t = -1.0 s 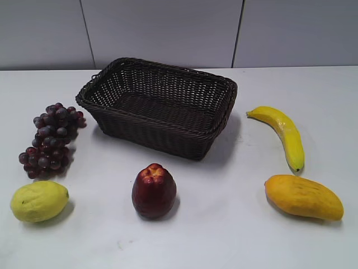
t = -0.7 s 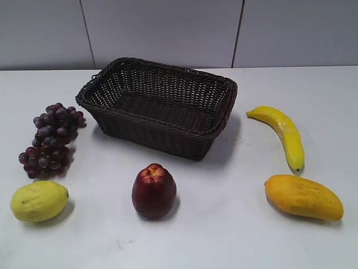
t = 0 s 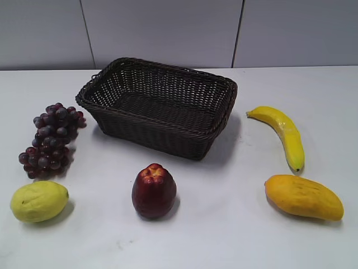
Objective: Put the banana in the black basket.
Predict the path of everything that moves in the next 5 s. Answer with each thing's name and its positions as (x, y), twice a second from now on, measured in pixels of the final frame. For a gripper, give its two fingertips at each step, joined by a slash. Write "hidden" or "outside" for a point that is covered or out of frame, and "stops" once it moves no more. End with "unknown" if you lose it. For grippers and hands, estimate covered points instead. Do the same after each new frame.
yellow banana: (285, 131) (285, 131) (285, 131) (285, 131) (285, 131) (274, 96) (264, 60) (253, 25) (185, 43) (170, 91) (168, 98)
robot's right gripper: outside outside (332, 73)/outside (297, 95)/(333, 92) (281, 138)/(312, 134) (282, 144)/(299, 142) (291, 108)/(307, 105) (253, 36)/(270, 31) (170, 60)/(184, 51) (167, 97)/(182, 85) (169, 77)/(193, 61)

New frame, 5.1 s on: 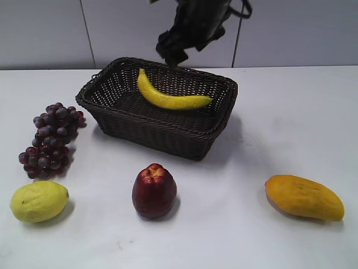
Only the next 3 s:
robot's right gripper: (174, 63)/(198, 46) outside outside outside outside stops

